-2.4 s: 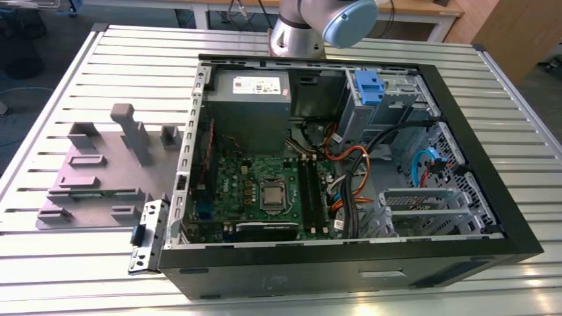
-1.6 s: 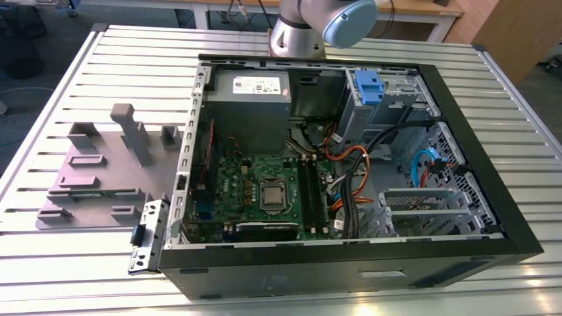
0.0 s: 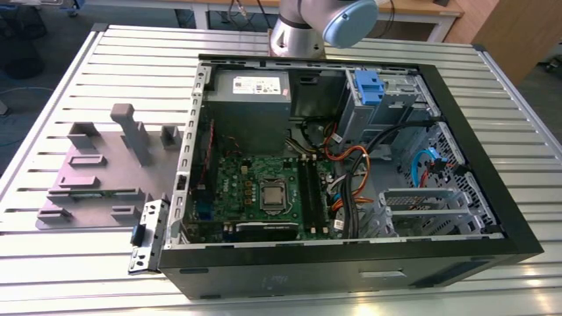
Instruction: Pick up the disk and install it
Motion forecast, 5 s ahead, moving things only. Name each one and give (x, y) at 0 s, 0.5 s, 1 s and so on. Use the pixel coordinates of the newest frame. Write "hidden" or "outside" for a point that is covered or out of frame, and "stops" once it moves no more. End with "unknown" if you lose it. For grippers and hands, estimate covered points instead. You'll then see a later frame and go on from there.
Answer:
hard disk in blue caddy: (38, 2) (41, 2) (44, 2) (48, 2) (51, 3) (55, 3) (58, 3) (61, 3) (64, 3) (67, 3) (70, 3)

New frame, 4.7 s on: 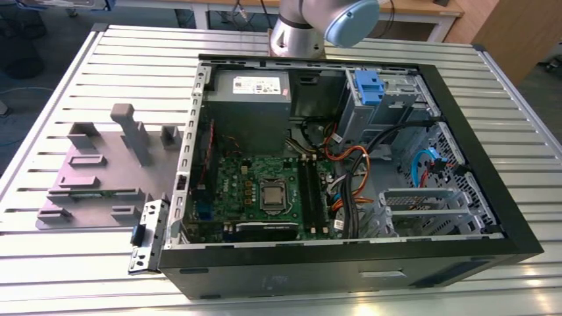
hard disk in blue caddy: (69, 3) (72, 3) (75, 3) (78, 4) (82, 4) (85, 4) (88, 4) (91, 4) (95, 4) (98, 4) (101, 4)

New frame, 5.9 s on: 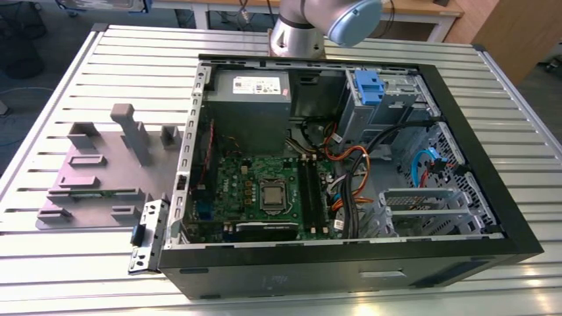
hard disk in blue caddy: (106, 4) (109, 4) (112, 4) (116, 4) (119, 4) (122, 4) (125, 4) (128, 4) (132, 4) (135, 4) (138, 4)

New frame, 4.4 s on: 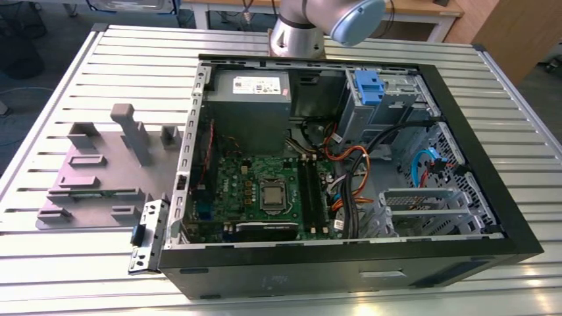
hard disk in blue caddy: (134, 4) (138, 4) (141, 4) (144, 5) (147, 5) (150, 5) (153, 5) (156, 5) (160, 5) (163, 5) (165, 5)

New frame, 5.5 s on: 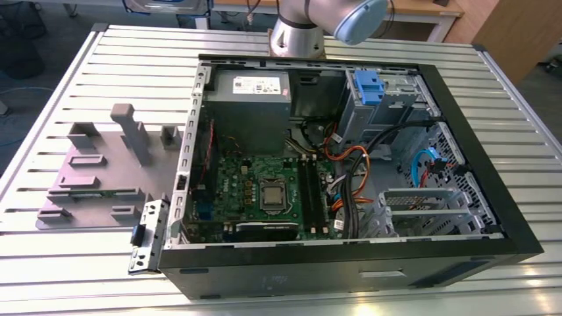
hard disk in blue caddy: (169, 5) (171, 5) (175, 5) (178, 6) (181, 6) (184, 6) (186, 6) (189, 6) (193, 6) (196, 6) (199, 6)

